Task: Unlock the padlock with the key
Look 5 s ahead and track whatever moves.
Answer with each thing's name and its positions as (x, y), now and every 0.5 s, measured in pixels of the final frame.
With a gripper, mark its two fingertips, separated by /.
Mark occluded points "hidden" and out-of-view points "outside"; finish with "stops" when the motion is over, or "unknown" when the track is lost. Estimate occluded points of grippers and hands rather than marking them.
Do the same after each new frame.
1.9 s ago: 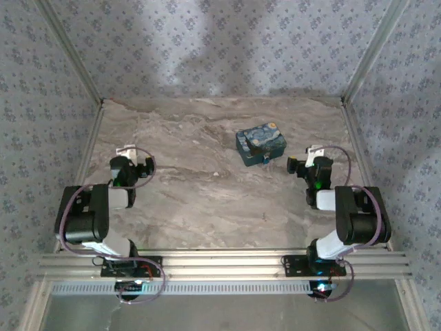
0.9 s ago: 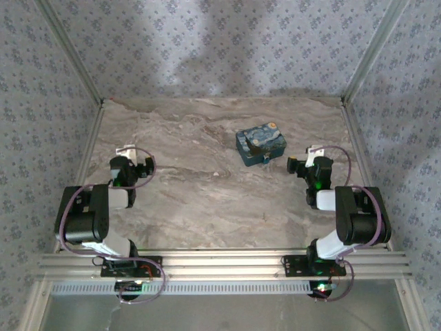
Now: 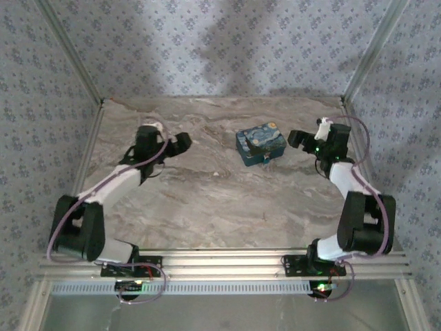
blue Starry Night tin box: (261, 144) (260, 145) (259, 145) (250, 150) (238, 156) (227, 162) stops
small blue padlock: (266, 160) (265, 161) (263, 161) (251, 166) (235, 172) (220, 178) stops
robot's left gripper: (169, 146)/(187, 138) (221, 152)/(237, 146) (236, 147)/(250, 141) (220, 151)/(234, 145) (206, 153)/(221, 147) (186, 143)/(204, 138) (184, 153)/(203, 149) (184, 153)/(203, 148) (184, 152)/(203, 148) (182, 151)/(201, 147) (194, 159)/(208, 149)
robot's right gripper: (292, 134)/(311, 139) (277, 133)/(292, 139) (268, 135)/(279, 139) (252, 155)/(262, 157) (237, 171)/(248, 171) (254, 183)/(269, 184) (263, 215)/(275, 215) (262, 219)/(270, 219) (264, 219)/(268, 219) (265, 216)/(265, 216) (255, 192)/(255, 192)

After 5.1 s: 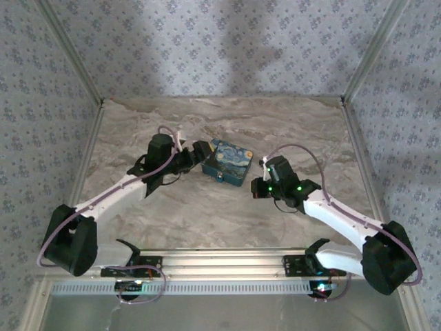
robot's left gripper: (200, 159)/(212, 149) (221, 161)/(228, 153) (230, 158)/(231, 156) (230, 156)/(230, 156) (229, 155)/(229, 155) (229, 157)/(229, 157) (228, 156)/(228, 156) (211, 151)/(221, 150) (201, 173)/(214, 172) (207, 171)/(219, 171) (204, 164)/(215, 165)
robot's right gripper: (252, 186)/(252, 186) (239, 164)/(239, 164) (234, 163)/(234, 163) (235, 160)/(240, 160) (235, 159)/(239, 157) (228, 165)/(230, 163) (228, 165)/(228, 165) (231, 167)/(231, 167) (234, 163)/(234, 163) (234, 161)/(234, 161) (230, 162)/(230, 162)

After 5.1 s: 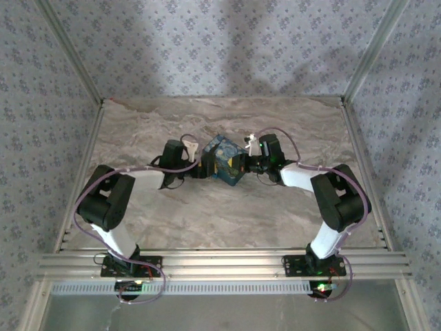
small blue padlock: (215, 174) hidden hidden hidden hidden (228, 175) (230, 175) stops
small silver key: (226, 161) (225, 161) (225, 161) (225, 161) (229, 159) (242, 184) (240, 187) (235, 182) (234, 178) stops
robot's left gripper: (204, 167)/(215, 168) (208, 173)/(220, 177) (213, 175)/(221, 178) (215, 175)/(219, 177) (216, 177)/(220, 178) (223, 176)/(226, 175) (226, 174)/(229, 172) stops
robot's right gripper: (230, 162)/(230, 162) (229, 162)/(229, 162) (229, 162)/(229, 162) (229, 162)/(229, 162) (235, 162)/(235, 162) (246, 190)/(246, 190) (241, 193)/(241, 193) (237, 186)/(237, 186) (237, 182)/(237, 182) stops

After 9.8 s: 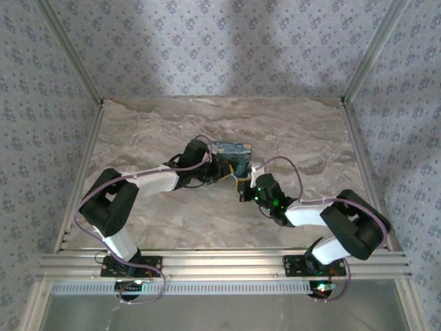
robot's left gripper: (229, 174)/(232, 172) (229, 174)/(232, 172) (229, 174)/(232, 172) (229, 174)/(232, 172) (229, 174)/(232, 172) (229, 172)/(231, 171) (229, 177)/(233, 175) (221, 182)/(229, 176) (221, 181)/(226, 174) (222, 182)/(227, 176) (225, 180)/(229, 174)

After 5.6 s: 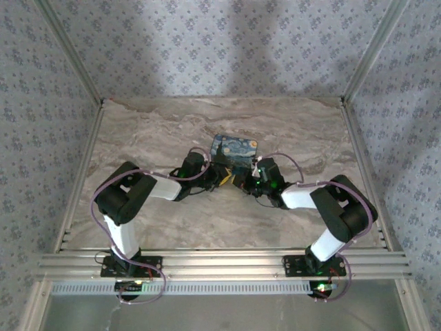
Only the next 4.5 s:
robot's right gripper: (232, 180)/(233, 181) (235, 175)/(242, 179) (231, 184)/(245, 176) (231, 190)/(241, 178) (234, 185)/(241, 177) (233, 184)/(239, 177) (233, 179)/(235, 176) (234, 177)/(234, 177) stops

